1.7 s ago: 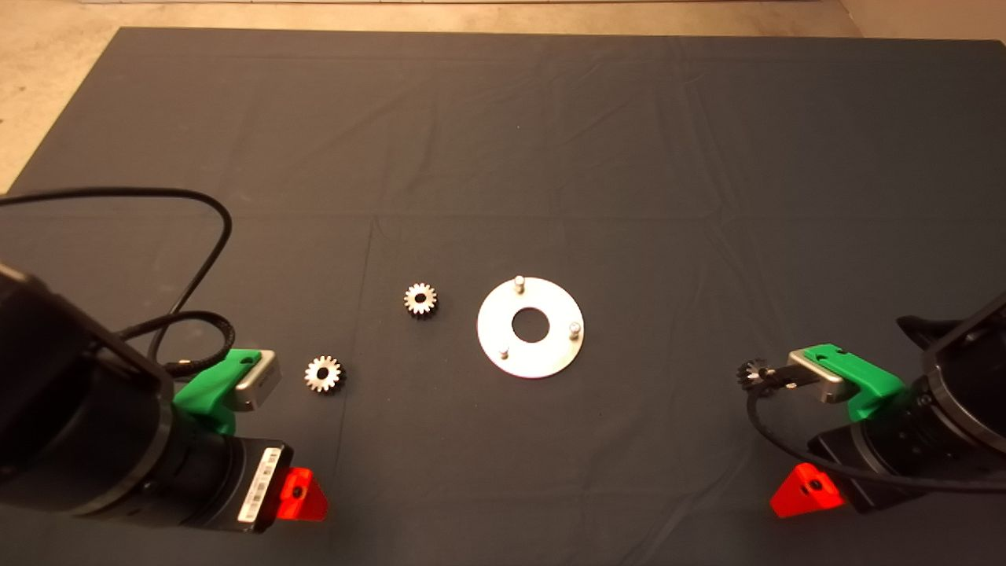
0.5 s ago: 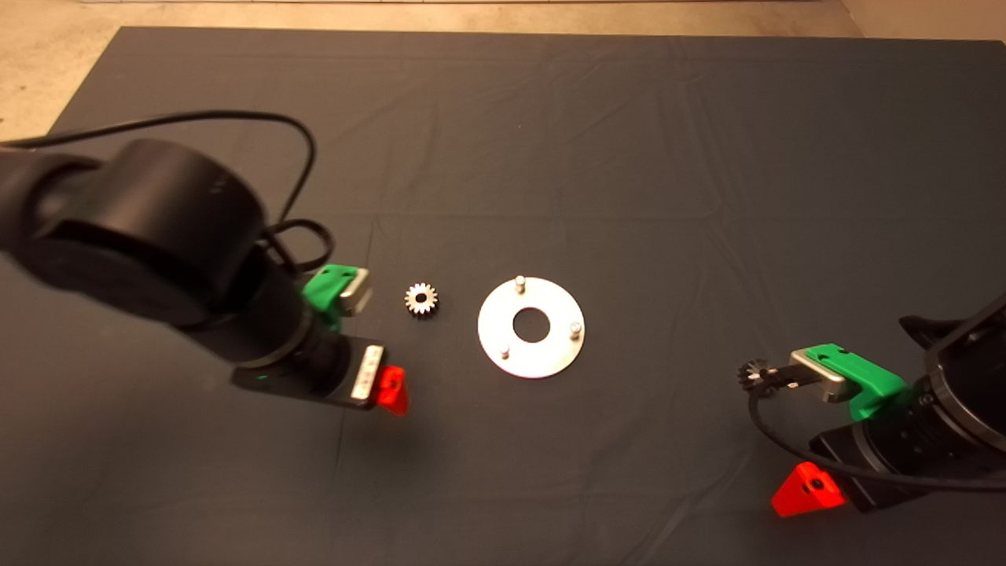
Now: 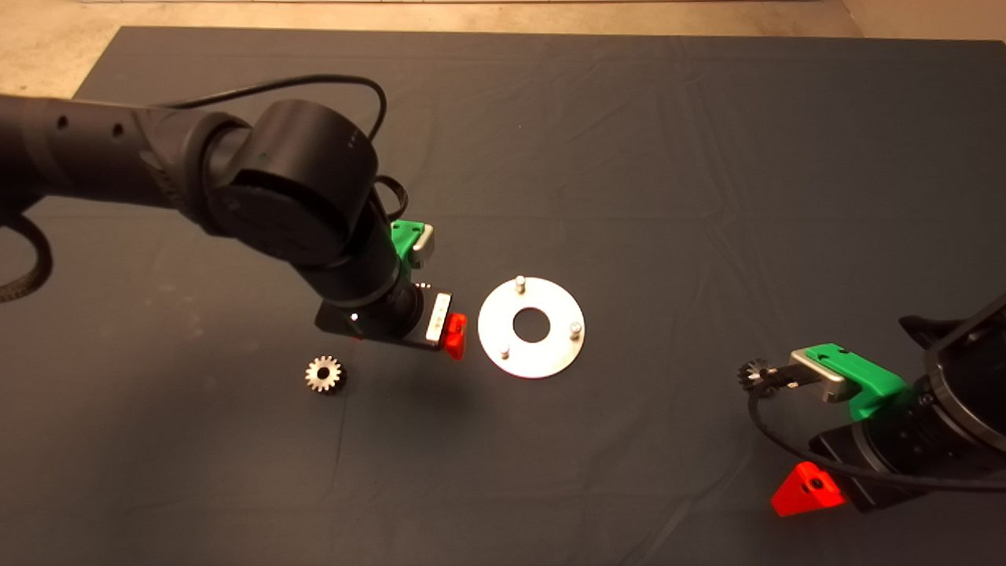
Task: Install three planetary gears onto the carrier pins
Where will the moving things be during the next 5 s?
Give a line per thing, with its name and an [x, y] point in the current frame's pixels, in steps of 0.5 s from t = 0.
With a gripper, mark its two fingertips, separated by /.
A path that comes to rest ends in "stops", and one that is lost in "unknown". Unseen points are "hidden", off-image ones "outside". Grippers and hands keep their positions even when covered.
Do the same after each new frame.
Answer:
robot's left gripper: [368, 344]/[452, 354] [372, 316]/[447, 324] [378, 297]/[448, 309] [383, 297]/[451, 306] [413, 310]/[480, 321] [410, 295]/[476, 307] [382, 286]/[449, 297] [388, 288]/[454, 299] [385, 289]/[450, 299] stops

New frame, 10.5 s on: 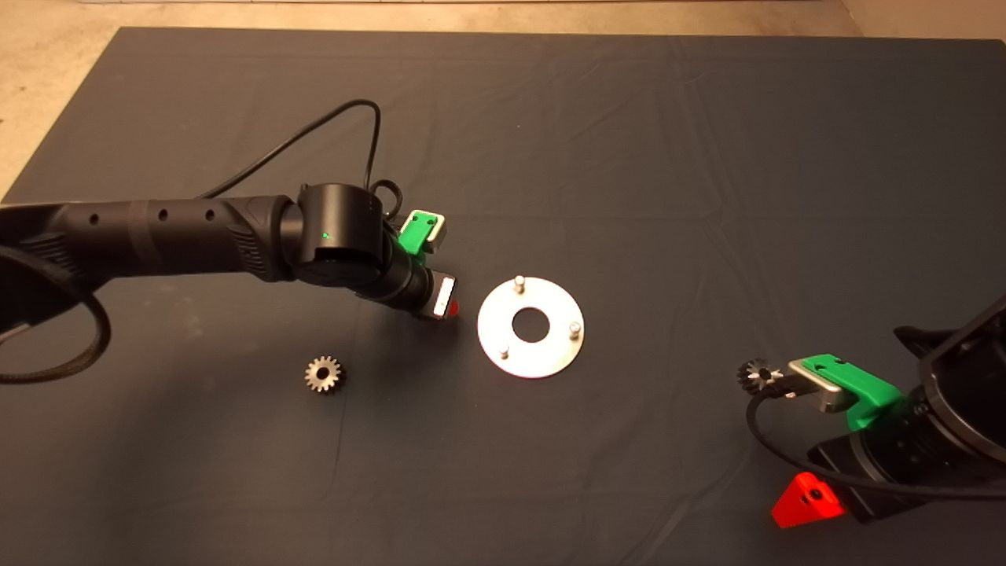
robot's left gripper: [404, 295]/[447, 305] [406, 305]/[446, 314] [406, 304]/[446, 313] [407, 303]/[444, 312] [408, 302]/[439, 310] [409, 302]/[436, 309] [409, 299]/[434, 306] [411, 299]/[433, 304] [412, 299]/[433, 304] [421, 258]/[440, 262] [464, 266]/[483, 271]

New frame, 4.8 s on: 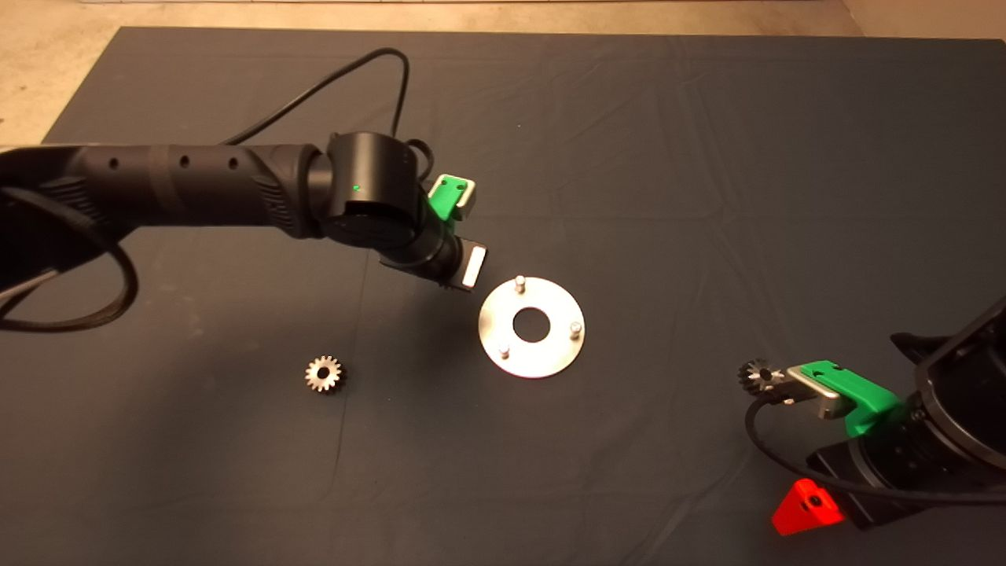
small silver gear: [448, 272] [499, 273] [509, 266] [508, 260] [505, 263] [505, 271] [507, 275] [514, 270] stops
robot's left gripper: [441, 269]/[460, 274] [486, 268]/[506, 273] [501, 264]/[520, 268] [497, 258]/[517, 261] [498, 262]/[518, 265] [498, 277]/[517, 280] [497, 271]/[516, 274] [505, 268]/[524, 270] stops

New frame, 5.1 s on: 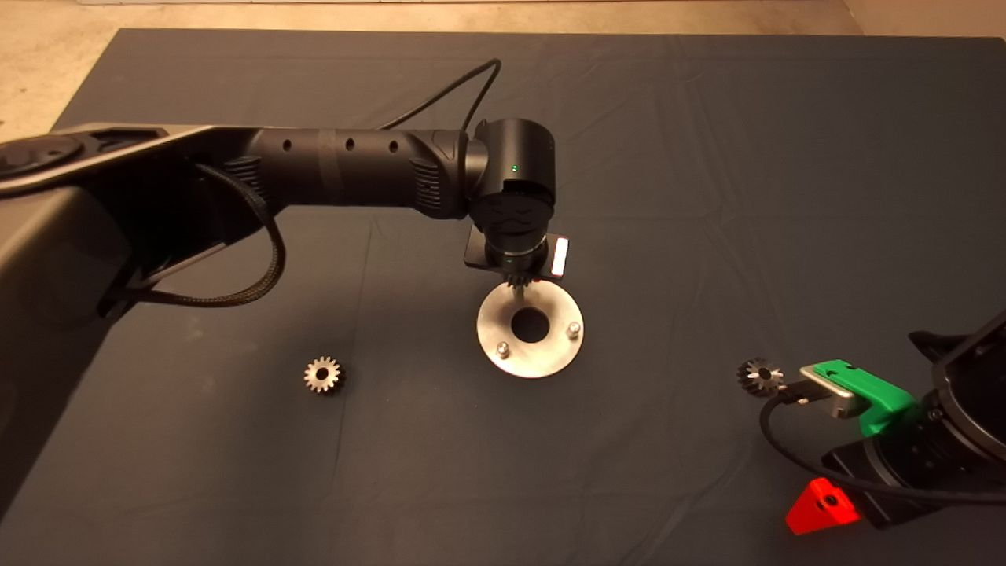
robot's left gripper: [508, 271]/[527, 274] [508, 276]/[527, 278] [510, 278]/[529, 280] [510, 277]/[528, 280] [510, 277]/[528, 279] [509, 277]/[530, 280] [507, 279]/[535, 282] [504, 262]/[541, 266] [397, 246]/[447, 245] [303, 312]/[371, 309] [259, 360]/[340, 354]

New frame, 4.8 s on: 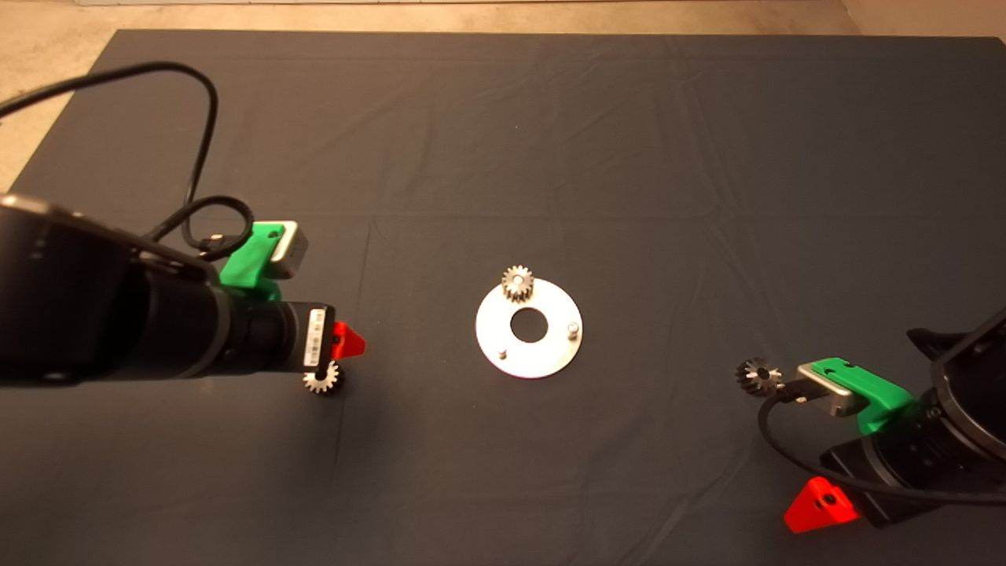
robot's left gripper: [277, 342]/[353, 340] [260, 373]/[343, 368] [247, 379]/[330, 374] [266, 387]/[346, 385] [284, 373]/[357, 369] [280, 366]/[351, 362] [275, 369]/[346, 364] [269, 369]/[340, 365] [270, 372]/[341, 367] [282, 376]/[351, 372] [283, 376]/[350, 371]

